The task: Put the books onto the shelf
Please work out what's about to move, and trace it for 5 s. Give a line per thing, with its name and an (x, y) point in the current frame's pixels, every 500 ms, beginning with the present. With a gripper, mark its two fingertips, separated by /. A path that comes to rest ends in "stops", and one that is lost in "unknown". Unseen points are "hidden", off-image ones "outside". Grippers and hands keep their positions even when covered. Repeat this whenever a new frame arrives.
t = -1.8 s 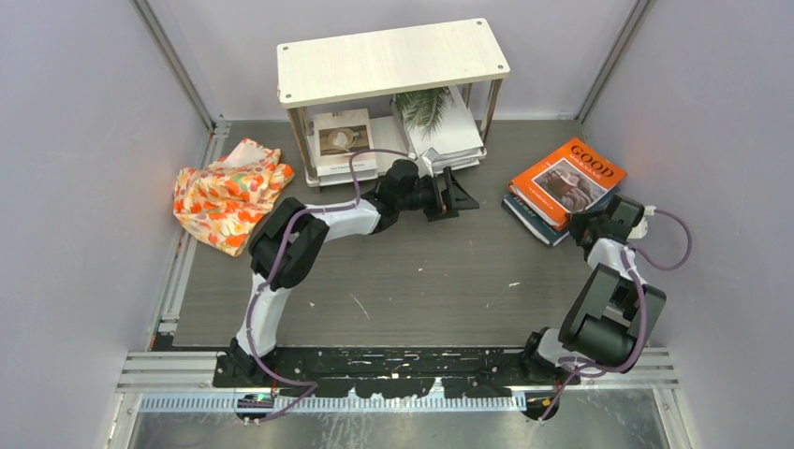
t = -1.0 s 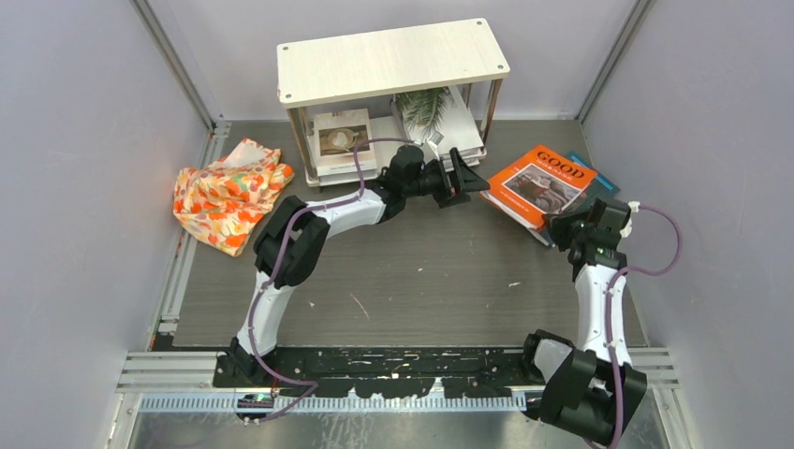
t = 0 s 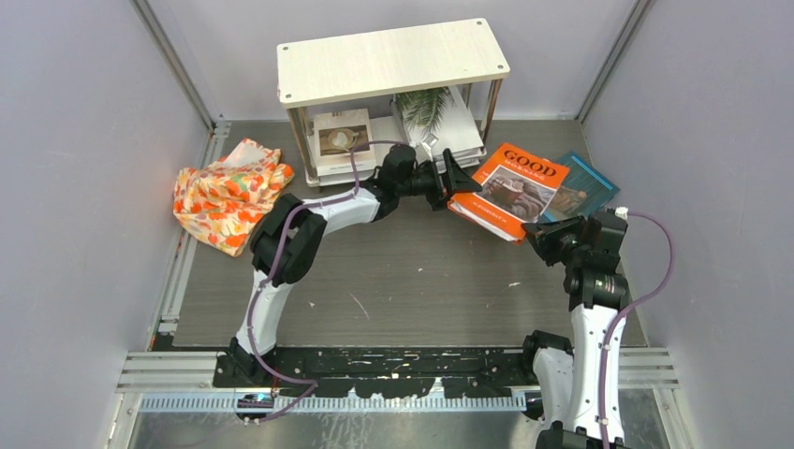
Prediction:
orange book: (509, 193) (493, 196) (486, 196) (483, 198) (480, 199) (475, 199) (457, 190) (442, 179) (441, 172) stops
robot's left gripper: (464, 201)/(480, 187) (464, 187)/(471, 171) (468, 196)/(472, 180) (471, 204)/(474, 192) (465, 197)/(468, 192) (461, 199)/(464, 195) (444, 190)/(447, 186) (428, 181)/(431, 176) (427, 172)/(429, 166) (431, 175)/(434, 168) (433, 175)/(435, 169)
robot's right gripper: (524, 226)/(524, 227) (514, 234)/(514, 235) (512, 232)/(512, 233) (510, 235)/(510, 235) (508, 238)/(508, 239) (507, 240)/(509, 242) (506, 236)/(512, 245) (503, 231)/(511, 245) (495, 215)/(499, 232) (475, 204)/(479, 221) (470, 198)/(472, 213)

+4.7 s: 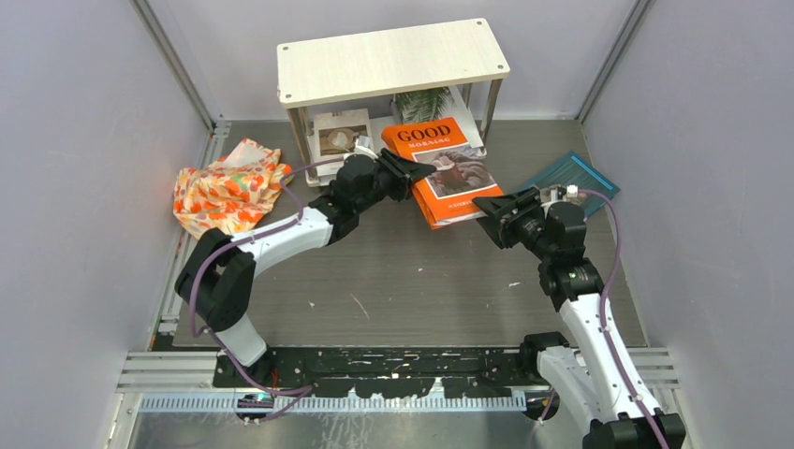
orange book: (442, 171) (441, 171) (440, 170) (445, 160) (443, 141) (438, 124) stops
robot's left gripper: (431, 175)/(434, 168) (433, 176)/(436, 168) (424, 187)/(434, 168) (391, 198)/(406, 176) (360, 217)/(379, 200) (344, 233)/(367, 221) (340, 236)/(365, 225) (339, 235)/(364, 224) (335, 232)/(358, 220) stops
robot's right gripper: (475, 200)/(478, 216) (470, 195)/(471, 204) (470, 192)/(470, 196) (471, 184)/(470, 187) (461, 169)/(461, 173) (455, 148)/(455, 151) (449, 134)/(449, 143) (452, 136)/(454, 150) (448, 135)/(453, 152) (446, 138)/(455, 159) (448, 141)/(458, 162)

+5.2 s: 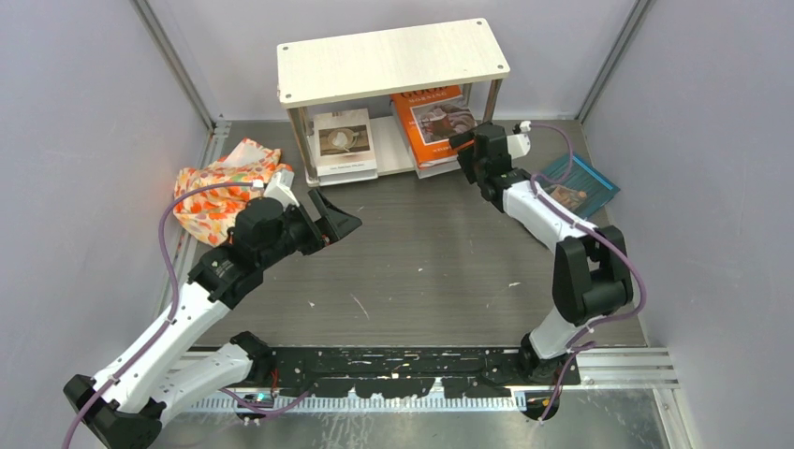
robot's left gripper: (335, 231)/(359, 220) (336, 230)/(359, 218) (333, 229)/(356, 217) (332, 231)/(355, 219) (333, 231)/(356, 219) (335, 232)/(358, 219) (334, 231)/(358, 220) (334, 231)/(357, 219) (340, 229)/(364, 216) (374, 227)/(394, 217) (389, 235)/(409, 228)
robot's right gripper: (452, 139)/(463, 161) (459, 168)/(461, 170) (450, 171)/(450, 171) (445, 170)/(445, 170) (440, 166)/(440, 166) (443, 159)/(443, 159) (446, 151)/(446, 151) (447, 151)/(447, 151) (469, 163)/(482, 170) (532, 227)/(543, 246) (553, 250)/(558, 272)

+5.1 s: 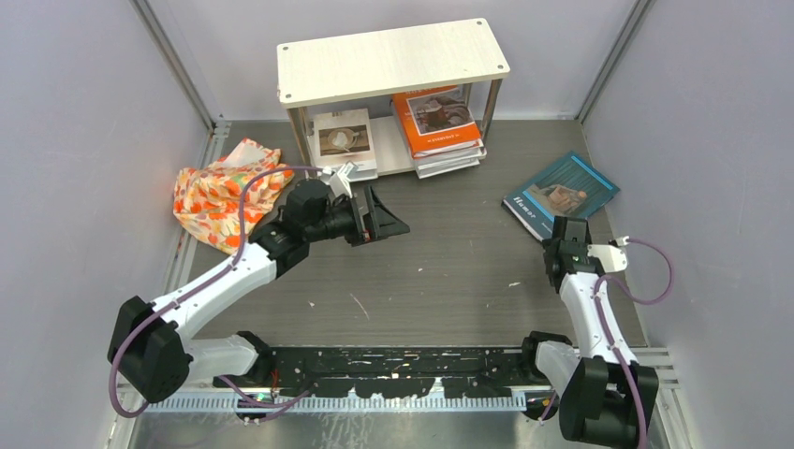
teal book: (561, 196) (561, 196) (561, 196) (561, 195) (562, 193) (561, 193) (559, 196) (541, 212) (519, 231) (501, 241) (500, 245)
robot's left gripper: (388, 235)/(408, 228) (385, 242)/(405, 236) (386, 241)/(405, 235) (387, 241)/(406, 234) (386, 243)/(405, 237) (384, 241)/(403, 235) (385, 241)/(405, 234) (406, 256)/(426, 250) (423, 263)/(443, 254) (432, 270)/(453, 255) (444, 259)/(460, 237)
robot's right gripper: (554, 249)/(558, 271) (550, 241)/(553, 261) (550, 233)/(552, 252) (550, 230)/(552, 247) (553, 234)/(553, 240) (556, 234)/(556, 234) (556, 235)/(556, 235) (551, 237)/(551, 237) (537, 252)/(537, 252) (525, 260)/(525, 260) (519, 264)/(519, 264)

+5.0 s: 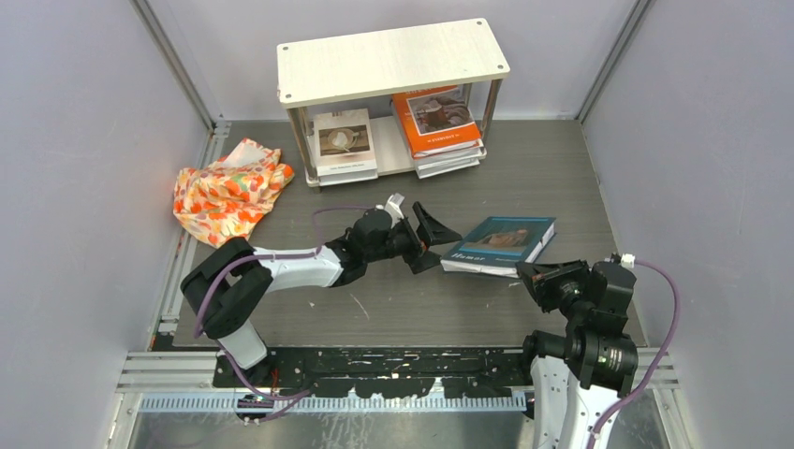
teal book: (500, 246) (495, 243) (486, 243) (479, 242) (478, 233) (471, 229) (467, 229) (465, 226) (457, 225) (453, 215) (454, 201)
robot's left gripper: (445, 258)/(460, 237) (451, 261)/(463, 237) (453, 265)/(465, 241) (463, 262)/(473, 236) (462, 256)/(469, 232) (454, 246)/(457, 227) (447, 237)/(449, 226) (444, 234)/(446, 225) (437, 235)/(440, 226) (430, 226)/(435, 217) (429, 208)/(434, 199)
robot's right gripper: (519, 264)/(519, 264) (515, 259)/(515, 259) (511, 254)/(511, 254) (505, 252)/(505, 252) (503, 253)/(503, 253) (500, 262)/(500, 262) (501, 266)/(501, 266) (501, 267)/(502, 274) (506, 264)/(510, 280) (506, 263)/(510, 281) (509, 250)/(512, 267)

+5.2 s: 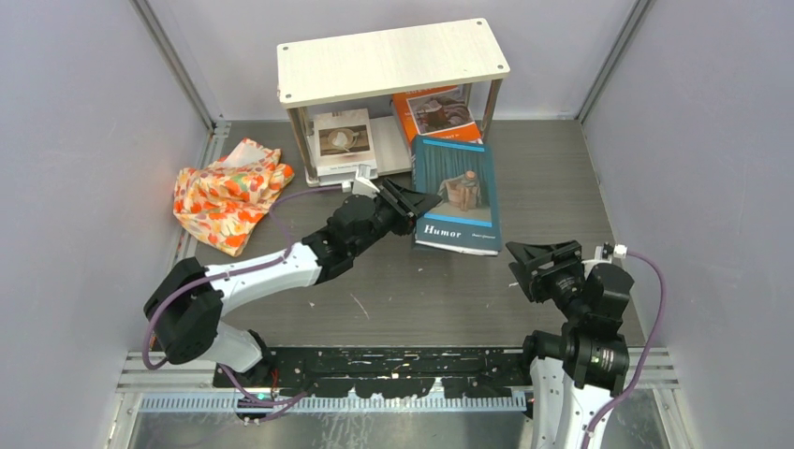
teal book: (455, 195) (448, 186) (439, 177) (429, 170) (424, 164) (425, 159) (426, 157) (426, 157) (429, 157) (435, 139) (437, 127)
robot's left gripper: (433, 206)/(438, 197) (429, 197)/(434, 187) (412, 184)/(417, 173) (403, 180)/(408, 169) (405, 177)/(409, 165) (406, 173)/(409, 162) (407, 172)/(410, 160) (410, 176)/(413, 162) (401, 185)/(408, 167) (370, 185)/(376, 164) (347, 193)/(355, 172)
robot's right gripper: (509, 243)/(512, 261) (528, 190)/(534, 211) (510, 148)/(525, 166) (477, 175)/(493, 195) (461, 195)/(474, 215) (452, 200)/(464, 220) (444, 183)/(452, 202) (449, 184)/(450, 191) (454, 187)/(455, 188) (454, 177)/(454, 178) (461, 141)/(461, 143)

